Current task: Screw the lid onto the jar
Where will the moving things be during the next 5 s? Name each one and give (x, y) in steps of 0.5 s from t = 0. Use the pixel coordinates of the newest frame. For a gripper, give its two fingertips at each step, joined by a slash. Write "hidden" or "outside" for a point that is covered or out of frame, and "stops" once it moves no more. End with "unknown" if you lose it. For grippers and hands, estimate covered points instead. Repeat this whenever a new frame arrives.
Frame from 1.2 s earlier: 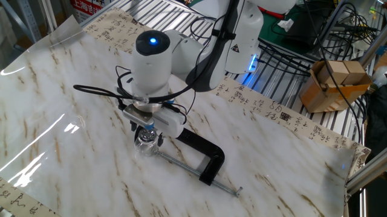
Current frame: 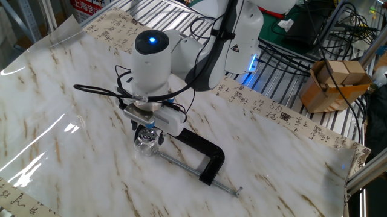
gripper: (136, 129)/(159, 142) (136, 129)/(159, 142) (136, 129)/(159, 142) (142, 132)/(155, 140) (143, 131)/(154, 141) (144, 131)/(153, 142) (146, 130)/(151, 142) stops

